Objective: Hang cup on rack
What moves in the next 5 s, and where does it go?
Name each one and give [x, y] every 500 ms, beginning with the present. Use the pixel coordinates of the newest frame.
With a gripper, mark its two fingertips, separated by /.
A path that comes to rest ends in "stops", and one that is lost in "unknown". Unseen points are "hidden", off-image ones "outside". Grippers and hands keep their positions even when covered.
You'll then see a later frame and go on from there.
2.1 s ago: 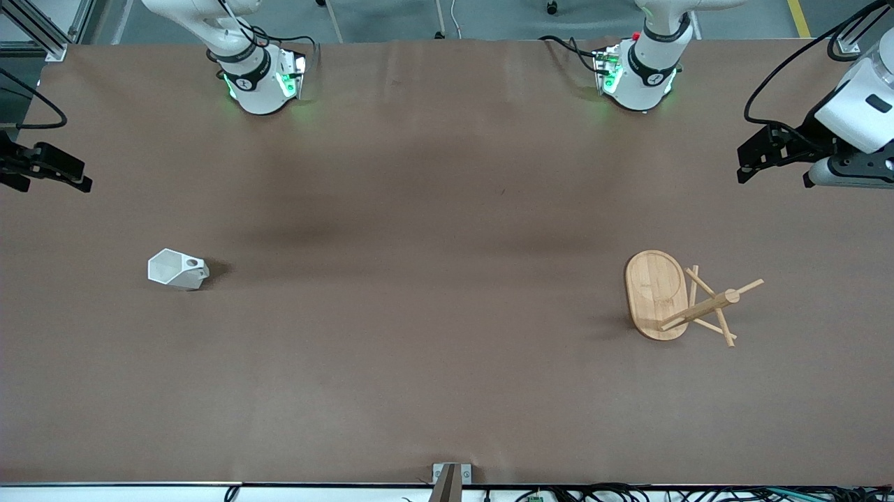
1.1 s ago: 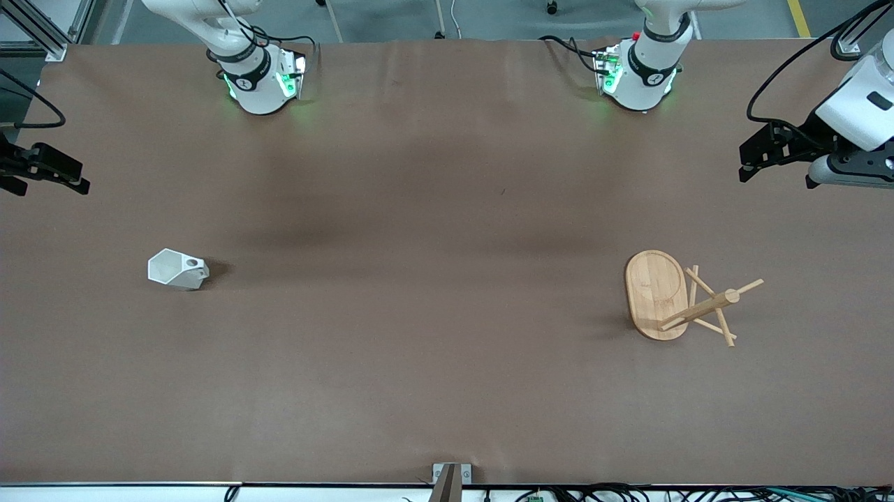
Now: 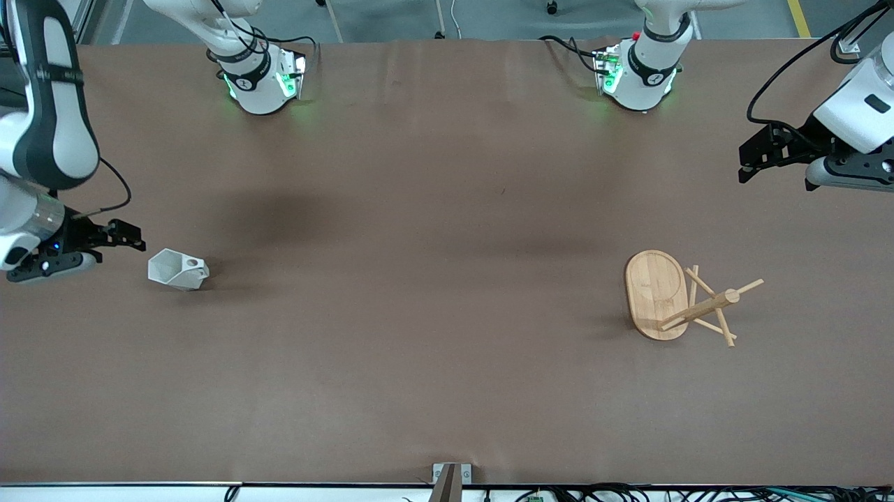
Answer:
white faceted cup: [177, 269] [177, 269] [177, 269] [177, 269] [216, 257] [257, 243] [301, 229] [368, 204] [409, 191] [434, 169] [447, 153]
robot's left gripper: [743, 179]/[804, 186] [743, 179]/[804, 186] [743, 179]/[804, 186] [743, 179]/[804, 186] [748, 179]/[809, 186] [710, 173]/[770, 186] [622, 154]/[676, 180] [539, 135]/[586, 170] [489, 106]/[527, 145] [463, 107]/[497, 148] [453, 116]/[484, 157]
robot's right gripper: [101, 257]/[141, 247] [124, 269]/[159, 258] [138, 279]/[166, 270] [158, 276]/[160, 275] [166, 263]/[168, 262] [206, 259]/[208, 258] [285, 245]/[286, 244] [355, 222]/[356, 220] [402, 210]/[402, 208] [435, 183]/[435, 181] [447, 170]/[448, 168]

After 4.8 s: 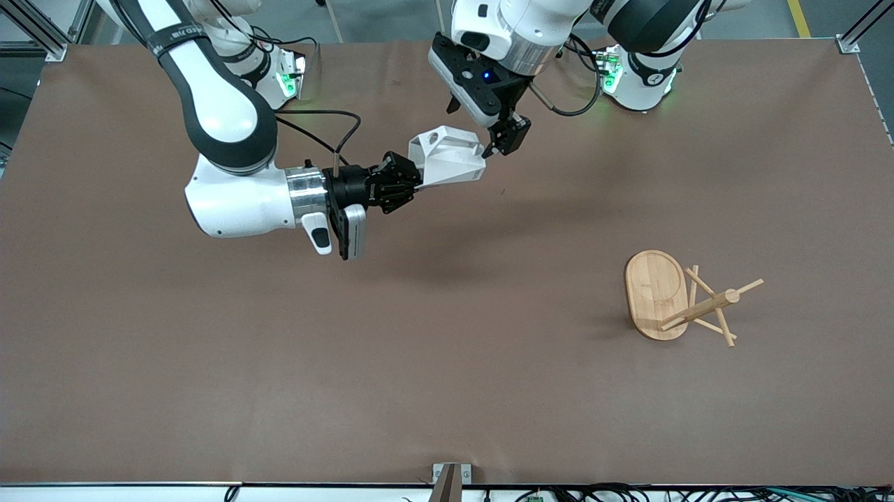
white faceted cup: [447, 156] [448, 150] [448, 144] [453, 152] [465, 169] [493, 196] [552, 224] [608, 238] [661, 243] [668, 232] [643, 236]
robot's left gripper: [454, 111]/[486, 152] [450, 120]/[479, 161] [452, 125]/[470, 159] [459, 132]/[478, 166] [469, 146]/[488, 179] [494, 173]/[522, 203] [557, 206]/[590, 232] [602, 210]/[638, 233] [650, 213]/[688, 235] [663, 203]/[699, 224] [633, 208]/[667, 226]
robot's right gripper: [441, 177]/[441, 175] [447, 157]/[447, 156] [446, 157]/[446, 156] [446, 160]/[449, 149] [399, 199]/[414, 165] [321, 209]/[352, 178] [201, 219]/[243, 197] [93, 210]/[150, 197] [22, 173]/[84, 168] [23, 179]/[81, 178] [28, 193]/[85, 193]

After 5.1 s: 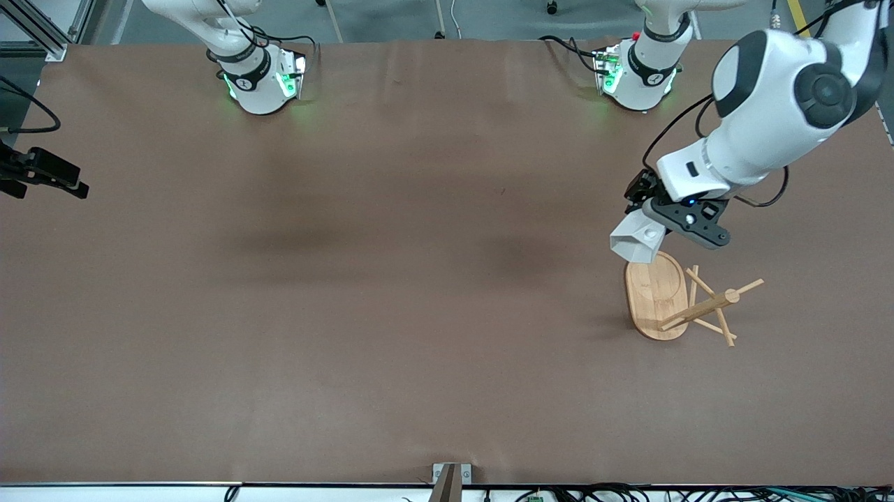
white faceted cup: [638, 237] [633, 243] [652, 249] [653, 259] [655, 266] [658, 271] [673, 274] [675, 277] [682, 280] [684, 283] [682, 289]
robot's left gripper: [630, 210]/[664, 229] [625, 219]/[657, 235] [644, 226]/[675, 242] [646, 236]/[677, 253] [648, 243]/[679, 260] [651, 247]/[682, 264] [666, 251]/[697, 268] [667, 253]/[697, 272] [673, 256]/[703, 274] [675, 259]/[705, 278] [676, 261]/[710, 282]
robot's right gripper: [27, 193]/[84, 193] [28, 188]/[84, 189] [22, 188]/[79, 189] [19, 187]/[77, 188] [19, 187]/[77, 188] [18, 187]/[76, 188] [17, 187]/[76, 188] [16, 186]/[74, 188] stops

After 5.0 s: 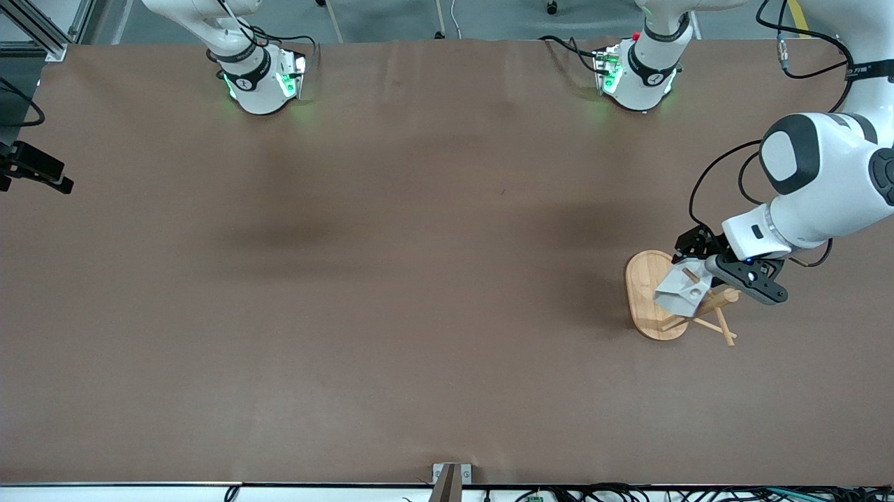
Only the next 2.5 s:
robot's left gripper: [676, 261]/[710, 282] [677, 261]/[718, 282] [684, 225]/[730, 240] [707, 189]/[764, 197] [757, 180]/[818, 186] [748, 171]/[809, 176]

